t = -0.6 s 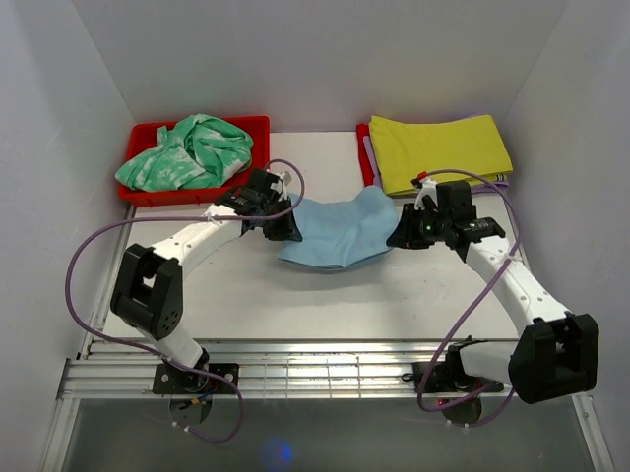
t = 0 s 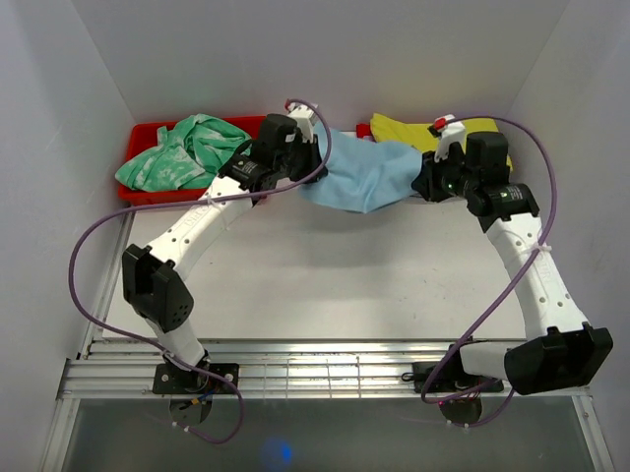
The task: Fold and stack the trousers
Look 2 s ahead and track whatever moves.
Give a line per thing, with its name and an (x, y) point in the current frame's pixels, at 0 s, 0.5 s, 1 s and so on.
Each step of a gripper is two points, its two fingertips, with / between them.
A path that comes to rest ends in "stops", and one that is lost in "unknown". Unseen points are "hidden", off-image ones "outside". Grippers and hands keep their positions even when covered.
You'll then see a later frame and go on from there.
light blue trousers: (358, 173) (380, 129) (406, 123) (430, 141) (433, 153)
robot's left gripper: (324, 171)/(325, 171) (339, 135)/(341, 136) (368, 121)/(370, 121) (392, 160)/(393, 160) (368, 160)/(390, 172)
robot's right gripper: (415, 183)/(419, 182) (419, 151)/(423, 149) (466, 122)/(471, 121) (480, 158)/(484, 157) (483, 169)/(509, 167)

